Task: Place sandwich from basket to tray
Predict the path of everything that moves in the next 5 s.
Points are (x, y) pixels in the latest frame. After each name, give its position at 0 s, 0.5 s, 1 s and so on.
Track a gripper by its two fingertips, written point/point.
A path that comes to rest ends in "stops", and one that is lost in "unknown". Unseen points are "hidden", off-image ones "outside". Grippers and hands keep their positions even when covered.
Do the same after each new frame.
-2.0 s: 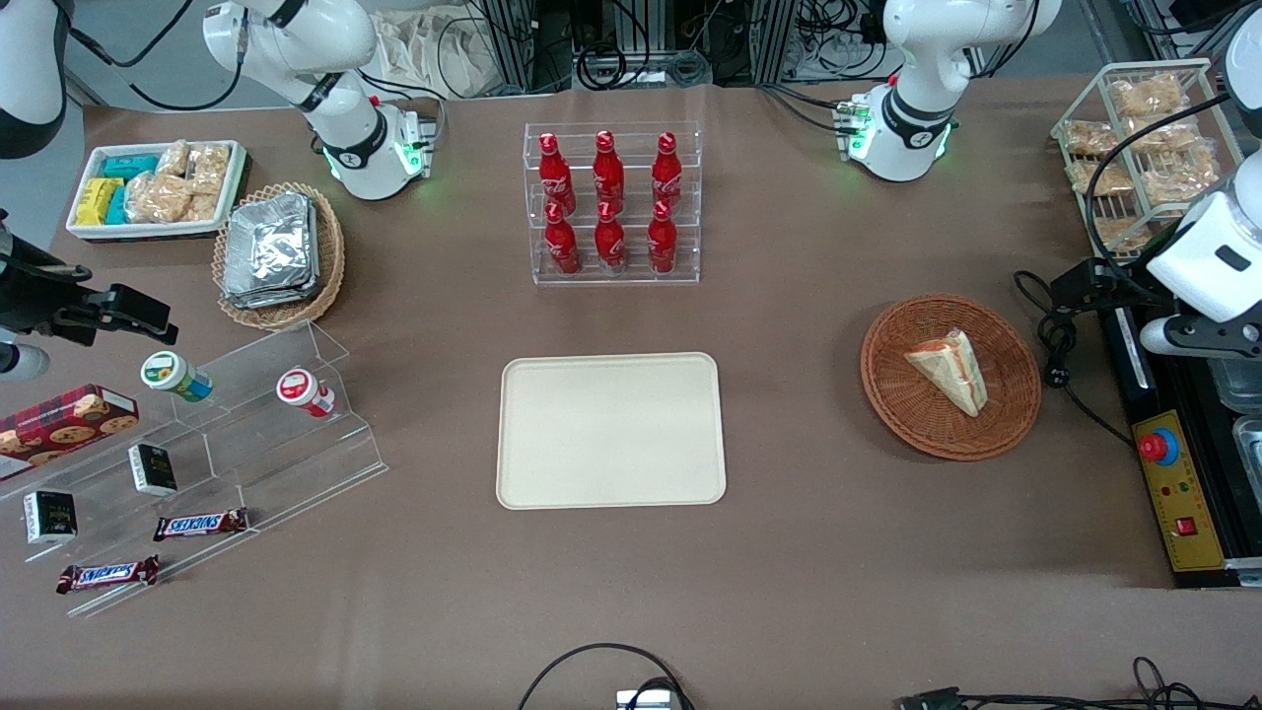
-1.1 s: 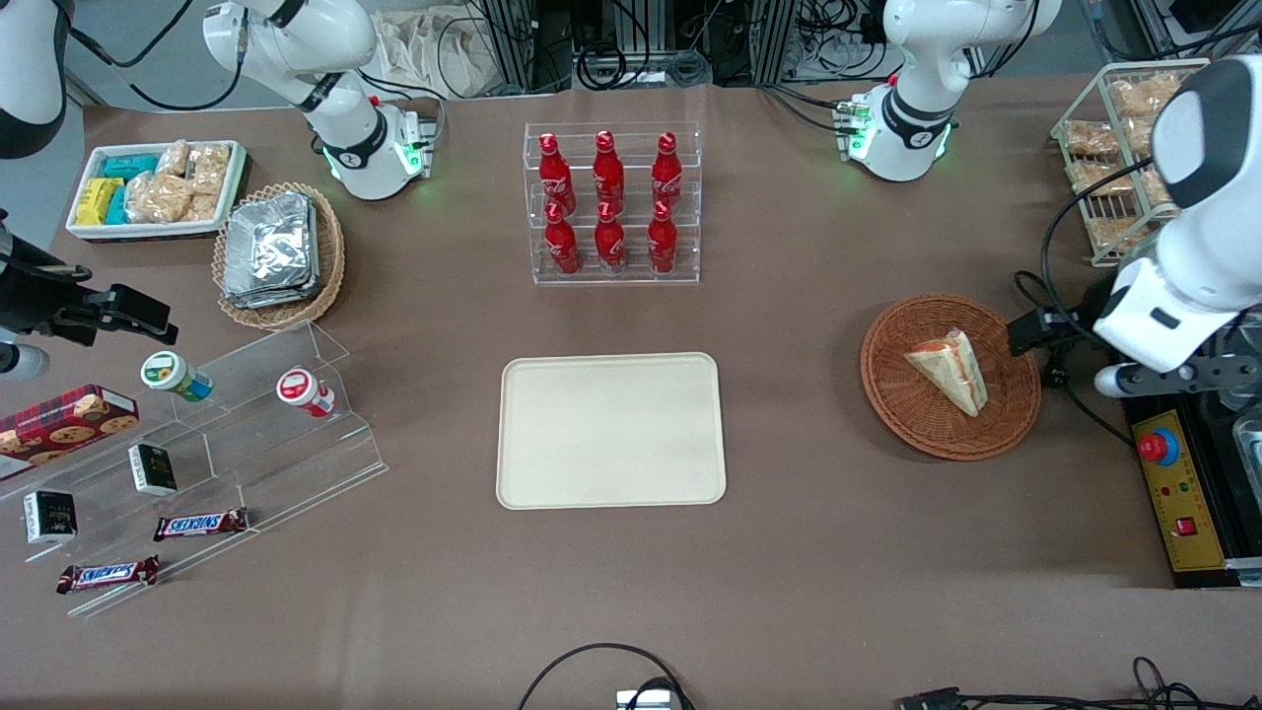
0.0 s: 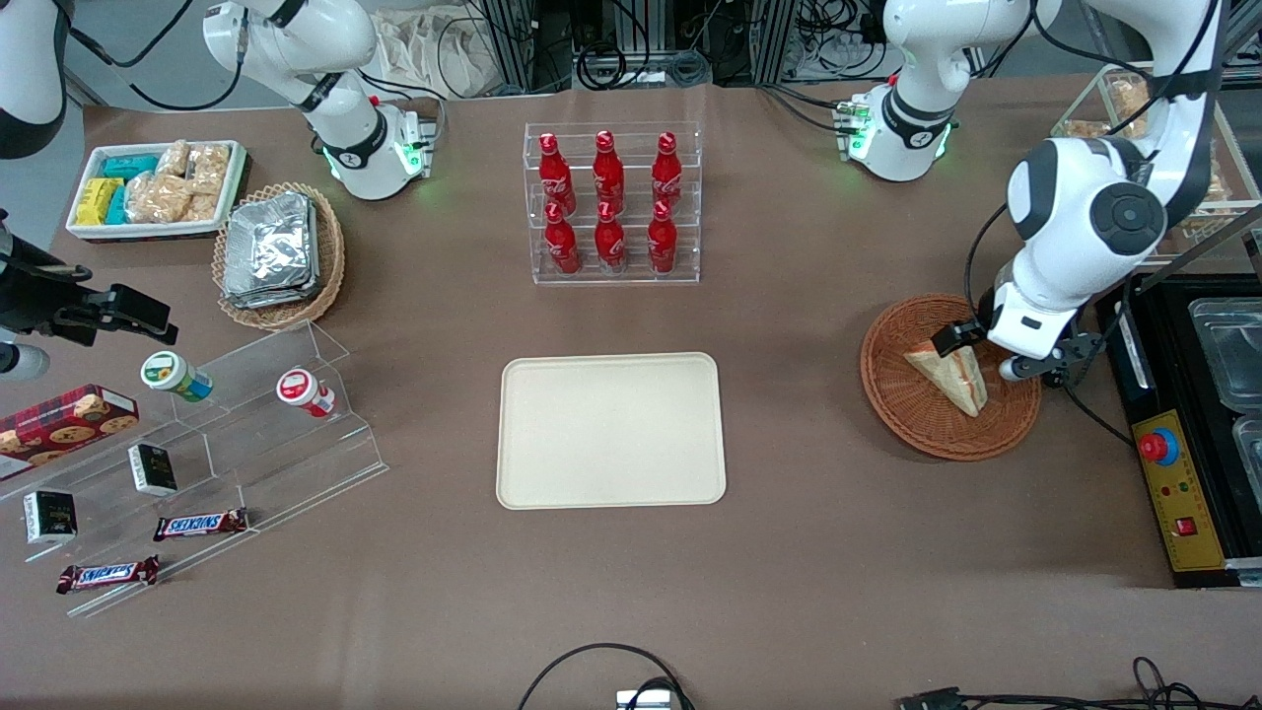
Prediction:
wrapped triangular sandwich: (950, 369) (950, 369) (950, 369) (950, 370) (947, 374) (958, 379) (915, 384) (849, 387) (785, 398) (724, 414) (687, 420)
gripper: (943, 352)/(995, 334) (943, 358)/(991, 337) (935, 367)/(979, 344) (933, 367)/(964, 351) (940, 363)/(950, 358) (955, 357)/(966, 356) (916, 360)/(929, 361) (851, 359)/(862, 362) (773, 366)/(784, 368) (717, 384)/(726, 386) (689, 393)/(699, 395)

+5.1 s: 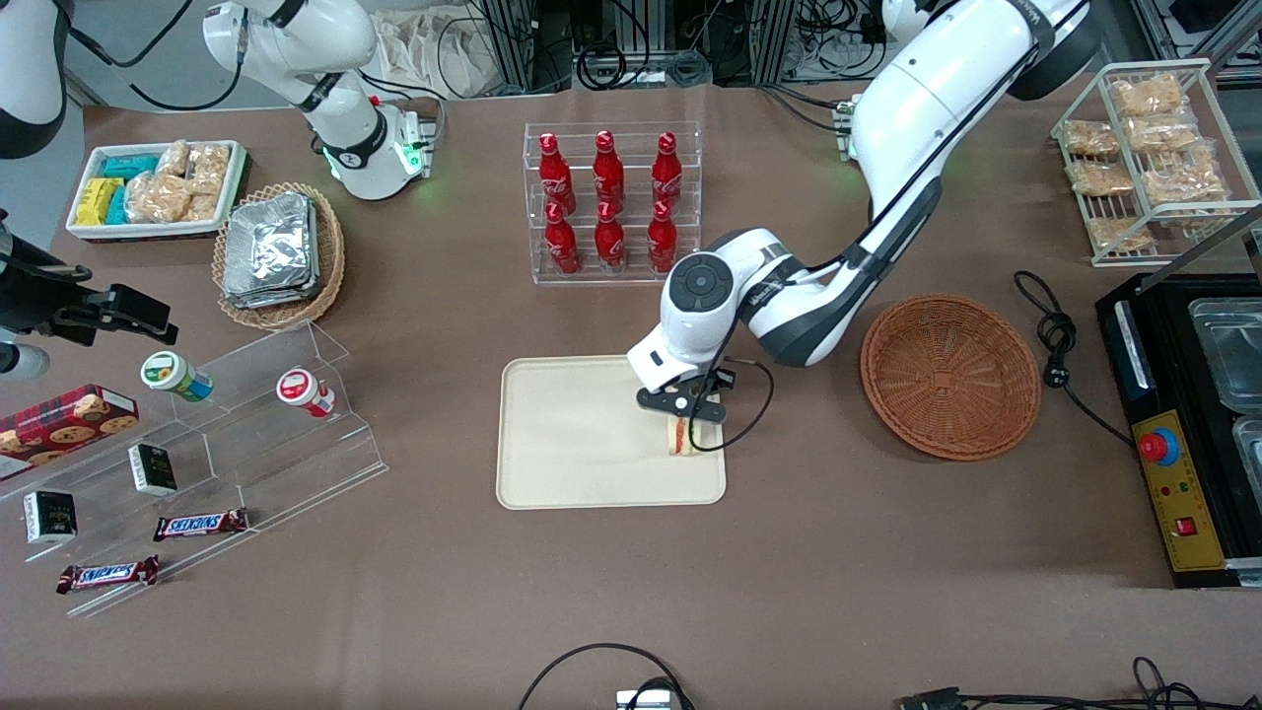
gripper: (682, 393)/(692, 395) (677, 395)/(687, 398) (671, 393)/(689, 397) (657, 390)/(704, 398) (654, 396)/(706, 403) (675, 420)/(731, 423) (702, 444)/(764, 441) (786, 465)/(854, 448) (860, 460)/(933, 442) (920, 435)/(998, 421) (1024, 392)/(1110, 388)

